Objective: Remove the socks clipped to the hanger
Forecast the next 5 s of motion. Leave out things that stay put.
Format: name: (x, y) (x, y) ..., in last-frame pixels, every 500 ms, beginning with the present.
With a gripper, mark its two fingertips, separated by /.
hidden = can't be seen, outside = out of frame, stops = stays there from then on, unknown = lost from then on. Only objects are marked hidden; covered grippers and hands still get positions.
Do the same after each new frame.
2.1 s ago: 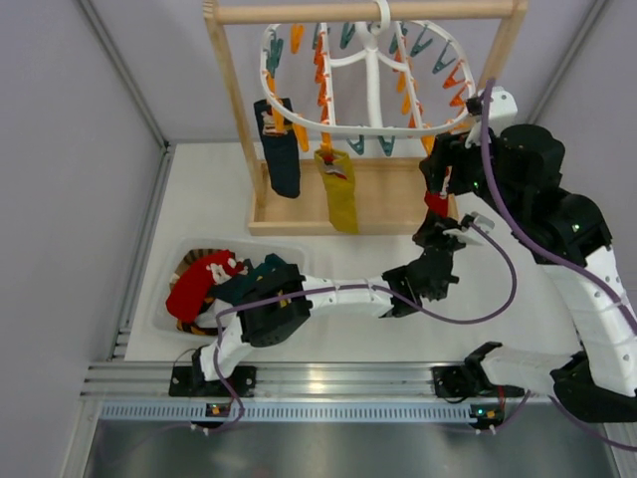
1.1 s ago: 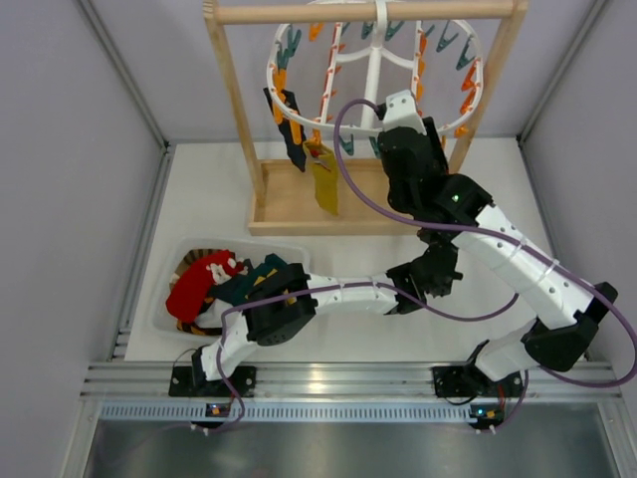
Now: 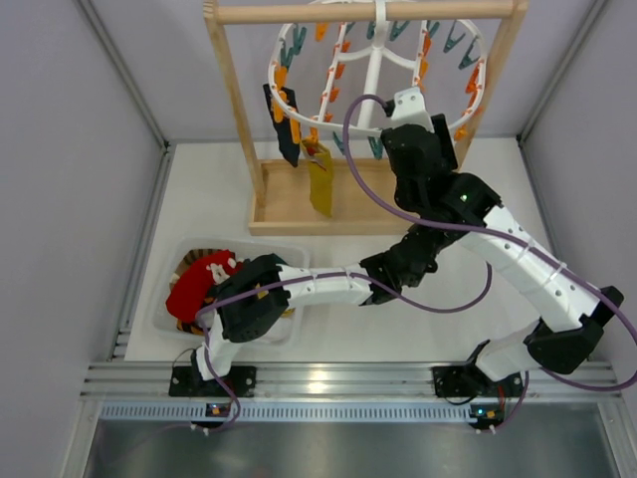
red sock with white bear: hidden hidden hidden (433, 186) (424, 181) (416, 180) (413, 180) (412, 181) (398, 189) (380, 199) (361, 209)
yellow reindeer sock: (320, 177) (324, 181) (329, 186) (331, 188) (321, 183) (323, 184) (319, 181) (314, 177) (310, 169) (306, 159) (302, 150)
navy Santa sock: (285, 124) (284, 130) (284, 136) (282, 141) (271, 137) (272, 131) (277, 126) (284, 121) (286, 114) (287, 105) (287, 97)
white round clip hanger: (377, 68) (376, 68) (374, 69) (372, 70) (365, 72) (363, 72) (369, 72) (378, 72) (380, 73) stops
robot's left gripper: (441, 210)/(441, 210) (446, 210)/(446, 210) (442, 218)/(442, 218) (430, 215)/(438, 223) (411, 197)/(430, 213) (414, 202)/(414, 202) (415, 209)/(415, 209) (419, 208)/(419, 208) (396, 220)/(396, 220) (380, 226)/(380, 226) (365, 232)/(365, 232)
robot's right gripper: (414, 148)/(442, 141) (417, 147)/(431, 143) (419, 144)/(426, 141) (424, 141)/(429, 139) (417, 145)/(421, 143) (412, 148)/(417, 146) (412, 148)/(433, 139) (394, 160)/(422, 150) (398, 170)/(425, 158) (373, 175)/(391, 163) (384, 160)/(395, 153)

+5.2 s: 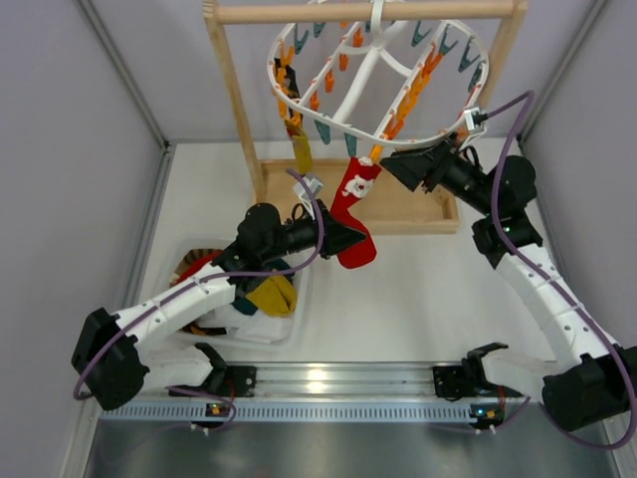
red sock with white bear: (354, 213) (354, 217) (354, 218) (354, 219) (336, 224) (290, 236) (252, 257) (236, 285) (240, 293) (243, 300) (241, 301)
yellow reindeer sock: (301, 146) (301, 146) (295, 148) (289, 150) (287, 153) (293, 159) stops
navy Santa sock: (288, 95) (294, 97) (283, 93) (272, 90) (269, 91) (277, 101) (287, 102) (296, 93) (297, 97) stops
white round clip hanger: (378, 78) (383, 78) (370, 78) (357, 78) (353, 77) (365, 76) (376, 77) stops
robot's left gripper: (366, 235)/(366, 235) (367, 240)/(367, 240) (369, 244)/(369, 244) (368, 247)/(368, 247) (367, 244)/(367, 244) (332, 248)/(332, 248) (250, 241)/(250, 241) (230, 286)/(253, 273) (232, 278)/(261, 265) (234, 259)/(266, 248) (284, 200)/(318, 203)
robot's right gripper: (382, 159)/(391, 154) (373, 158)/(378, 157) (365, 149)/(369, 150) (358, 146)/(359, 147) (362, 145)/(362, 144) (369, 146)/(371, 145) (372, 161)/(386, 160) (392, 197)/(418, 193) (398, 215)/(428, 212) (399, 219)/(429, 213) (411, 232)/(439, 220)

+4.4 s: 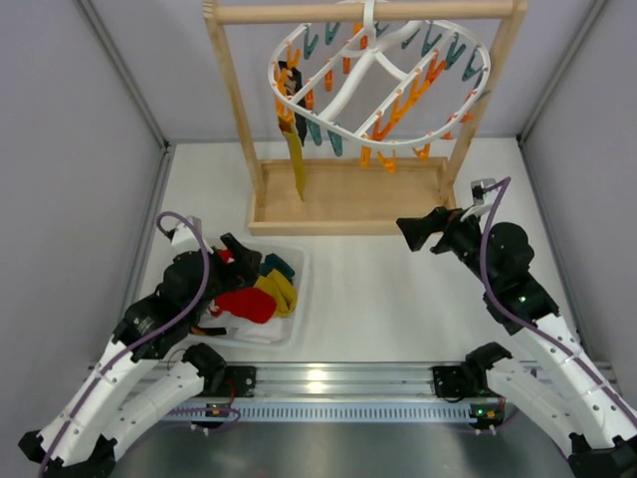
yellow reindeer sock: (295, 157) (295, 157) (303, 161) (325, 170) (348, 185) (364, 208) (362, 215) (353, 211) (349, 210) (351, 213) (345, 212)
navy Santa sock: (295, 102) (295, 102) (296, 105) (296, 115) (292, 134) (294, 170) (308, 186) (283, 164) (296, 159) (280, 165) (289, 153)
white round clip hanger: (379, 78) (379, 78) (380, 77) (385, 76) (382, 76) (366, 79) (361, 81) (373, 79) (378, 76) (370, 78) (375, 75)
robot's left gripper: (228, 267)/(259, 254) (282, 206)/(316, 208) (281, 170)/(310, 171) (313, 173)/(313, 173) (376, 216)/(376, 216) (368, 238)/(368, 238) (361, 245)/(361, 245) (356, 250)/(356, 250) (356, 255)/(356, 255) stops
robot's right gripper: (400, 218)/(430, 213) (409, 229)/(438, 218) (413, 243)/(441, 227) (409, 247)/(435, 231) (421, 216)/(445, 192) (350, 173)/(370, 155) (351, 178)/(376, 159) (352, 173)/(375, 158) (335, 171)/(359, 156) (328, 162)/(353, 149) (327, 156)/(342, 148)

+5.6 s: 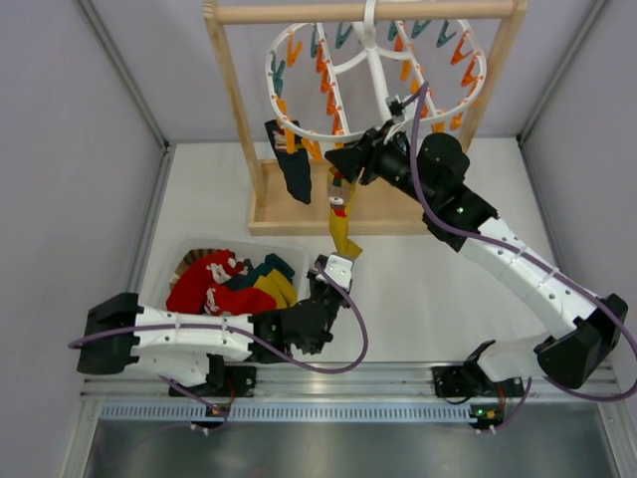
yellow reindeer sock: (341, 213) (325, 246) (299, 276) (261, 271) (238, 275) stops
navy Santa sock: (290, 160) (289, 160) (290, 166) (293, 177) (301, 182) (302, 181) (302, 179) (301, 178) (302, 180) (311, 186) (334, 201)
robot's left gripper: (347, 259)/(347, 259) (340, 263)/(340, 263) (308, 265)/(308, 265) (238, 251)/(238, 251) (238, 279)/(265, 272) (253, 283)/(285, 281) (248, 246)/(281, 248) (270, 192)/(303, 201) (303, 184)/(326, 200) (314, 185)/(315, 185) (344, 211)/(344, 211)
robot's right gripper: (326, 153)/(336, 147) (327, 151)/(334, 147) (342, 149)/(349, 146) (359, 164)/(379, 156) (360, 171)/(389, 161) (372, 176)/(405, 165) (376, 179)/(410, 167) (401, 210)/(434, 192) (389, 242)/(414, 212) (384, 247)/(407, 215) (369, 222)/(387, 194)

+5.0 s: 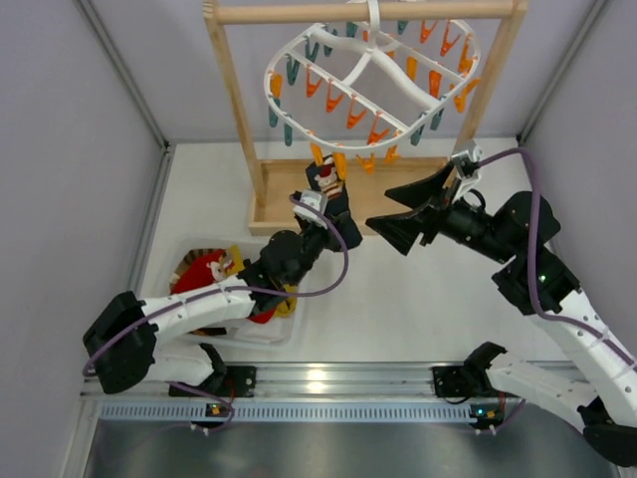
navy Santa sock: (335, 202) (354, 220) (357, 235) (356, 240) (359, 246) (372, 242) (383, 239) (390, 240) (393, 245) (384, 261) (307, 263)
white round clip hanger: (372, 81) (360, 80) (363, 80) (361, 80) (354, 80) (356, 79) (359, 78) (361, 78) (362, 78) stops
robot's left gripper: (346, 211)/(346, 211) (367, 231)/(367, 231) (364, 243)/(364, 243) (372, 261)/(372, 261) (376, 266)/(376, 266) (379, 258)/(379, 258) (396, 252)/(396, 252) (407, 252)/(407, 252) (413, 255)/(413, 255) (401, 276)/(401, 276) (315, 254)/(315, 254)
robot's right gripper: (368, 218)/(386, 191) (351, 182)/(370, 160) (351, 188)/(371, 171) (339, 183)/(359, 171) (334, 175)/(354, 166) (338, 172)/(371, 165) (342, 173)/(384, 162) (366, 172)/(405, 162) (380, 163)/(401, 158) (382, 160)/(392, 158) (371, 187)/(417, 174)

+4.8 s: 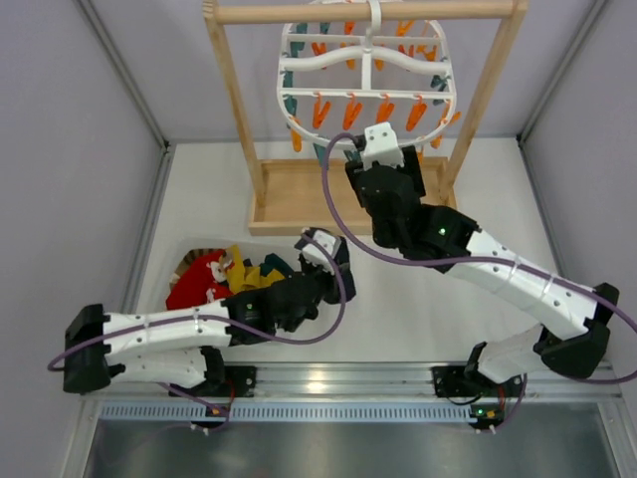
navy Santa sock: (338, 269) (249, 254) (210, 257) (225, 280) (230, 284) stops
robot's left gripper: (347, 263)/(347, 263) (257, 248)/(257, 248) (208, 246)/(208, 246) (237, 282)/(237, 282) (237, 286)/(247, 278) (218, 279)/(241, 259) (193, 264)/(223, 245) (188, 244)/(227, 238) (182, 249)/(221, 243) stops
robot's right gripper: (373, 173)/(406, 164) (379, 224)/(422, 208) (402, 240)/(444, 228) (403, 249)/(444, 237) (399, 256)/(439, 243) (401, 255)/(441, 243) (399, 253)/(440, 241) (451, 233)/(496, 236) (479, 242)/(526, 248) (467, 250)/(512, 253) (465, 254)/(510, 256)

